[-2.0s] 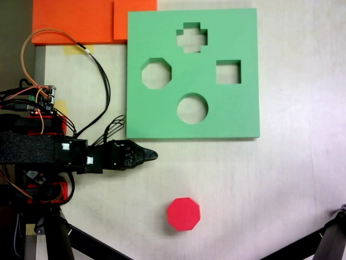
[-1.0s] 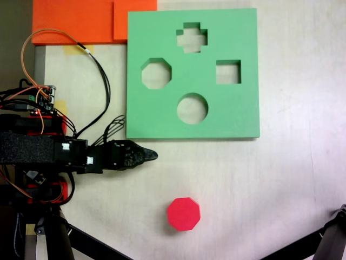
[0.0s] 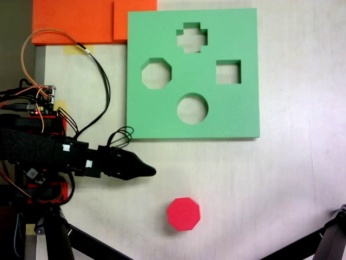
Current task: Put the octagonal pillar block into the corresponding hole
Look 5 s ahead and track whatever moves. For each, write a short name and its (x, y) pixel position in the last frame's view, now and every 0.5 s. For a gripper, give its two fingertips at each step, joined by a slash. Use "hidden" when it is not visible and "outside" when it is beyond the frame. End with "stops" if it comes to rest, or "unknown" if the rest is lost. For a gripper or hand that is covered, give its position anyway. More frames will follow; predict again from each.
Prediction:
red octagonal block: (184, 213) (184, 213) (184, 213) (184, 213) (184, 213) (185, 212) (186, 210) (183, 194) (177, 168) (169, 139) (158, 99)
gripper: (153, 167)/(130, 163) (152, 178)/(132, 163) (159, 176)/(130, 154) (170, 204)/(123, 161) (197, 219)/(154, 176) (199, 219)/(158, 178) (189, 210)/(163, 184) (187, 208)/(161, 182) (174, 193)/(148, 167) (176, 138)/(140, 122) (164, 96)/(127, 90)

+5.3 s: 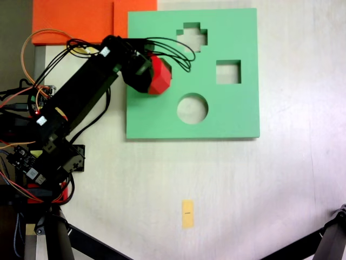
gripper: (168, 81)/(131, 78) (169, 76)/(133, 73) (170, 75)/(134, 72) (174, 74)/(138, 73) (192, 69)/(134, 68) (197, 58)/(135, 67) (210, 139)/(179, 133) (166, 145)/(147, 148) (153, 148)/(131, 151) (155, 153)/(131, 155) (155, 149)/(131, 152)

